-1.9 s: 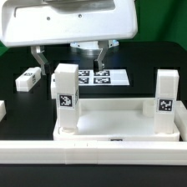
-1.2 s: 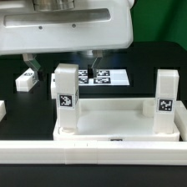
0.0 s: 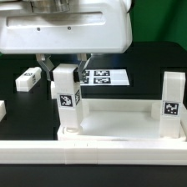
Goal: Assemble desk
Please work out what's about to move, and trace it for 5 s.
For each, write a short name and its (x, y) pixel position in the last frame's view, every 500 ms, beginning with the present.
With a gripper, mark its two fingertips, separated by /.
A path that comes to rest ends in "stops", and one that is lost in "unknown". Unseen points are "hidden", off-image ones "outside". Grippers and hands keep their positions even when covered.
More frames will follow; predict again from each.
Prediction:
white desk leg: (68, 98) (71, 99) (72, 99) (68, 99) (65, 99) (65, 99) (64, 99) (62, 100) (63, 100) (66, 100) (72, 100)
white desk top: (122, 123) (124, 123) (125, 123) (125, 123) (125, 123) (125, 123) (123, 123) (112, 122) (116, 123) (122, 123) (125, 123)
white desk leg: (172, 105) (175, 105) (176, 105) (176, 105) (176, 105) (176, 105) (174, 104) (162, 102) (166, 103) (173, 105) (176, 105)
gripper: (58, 80)/(75, 81) (63, 80)/(75, 83) (65, 78)/(72, 84) (60, 77)/(82, 86) (48, 79)/(85, 83) (39, 82)/(81, 80) (45, 82)/(77, 79) (52, 82)/(71, 80) (53, 81)/(70, 82) (58, 81)/(70, 84) (70, 79)/(74, 85)

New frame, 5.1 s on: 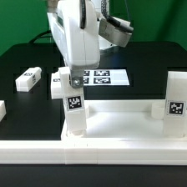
gripper: (73, 79)/(76, 85) (74, 77)/(79, 87) (62, 77)/(87, 86) (55, 80)/(94, 83) (53, 82)/(95, 80) (64, 82)/(83, 81) (64, 81)/(81, 82) (69, 80)/(80, 85) (72, 80)/(77, 86) (61, 79)/(88, 88) (57, 82)/(97, 85)

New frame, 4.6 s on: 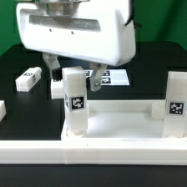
gripper: (59, 80)/(91, 87) (56, 83)/(97, 84) (54, 85)/(95, 82) (65, 84)/(84, 83) (64, 84)/(81, 85) (67, 83)/(78, 87) (69, 83)/(76, 88) (59, 82)/(89, 89) (56, 85)/(97, 86) (56, 88)/(97, 84) (62, 88)/(87, 85)

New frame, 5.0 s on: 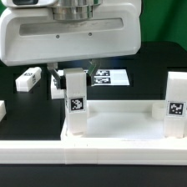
white desk leg: (76, 102) (73, 102) (71, 102) (71, 102) (73, 102) stops
gripper: (62, 88)/(87, 85) (59, 88)/(78, 87) (60, 87)/(75, 90) (64, 86)/(73, 91) (61, 84)/(80, 93) (53, 86)/(91, 91) (51, 90)/(94, 88) (52, 93)/(92, 87) (62, 92)/(80, 89) (62, 91)/(80, 91) (66, 89)/(79, 94)

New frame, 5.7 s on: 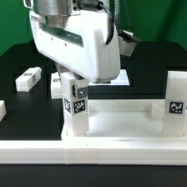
gripper: (69, 89)/(78, 95) (60, 88)/(91, 96) (58, 90)/(99, 92) (56, 92)/(97, 87) (67, 92)/(85, 89) (63, 92)/(82, 91) (66, 90)/(81, 93) (68, 89)/(78, 95) (65, 86)/(89, 96) (60, 89)/(99, 92) (56, 92)/(96, 88)

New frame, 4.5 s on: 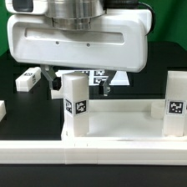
white desk leg: (76, 104) (76, 104) (76, 104) (73, 104) (71, 104) (71, 105) (71, 105) (72, 105) (72, 105) (71, 105) (69, 105)
white desk top: (124, 123) (124, 123) (124, 123) (122, 123) (120, 123) (121, 123) (121, 123) (121, 123) (121, 123) (121, 123) (119, 123)
white desk leg: (176, 104) (176, 104) (176, 104) (173, 105) (171, 105) (171, 104) (172, 104) (172, 104) (172, 104) (172, 104) (170, 104)
gripper: (60, 89)/(99, 92) (56, 92)/(96, 88) (63, 92)/(88, 88) (60, 91)/(78, 89) (62, 89)/(78, 91) (66, 88)/(76, 93) (57, 86)/(86, 94) (52, 89)/(92, 91) (50, 93)/(90, 87) (57, 93)/(81, 87) (60, 91)/(78, 89)

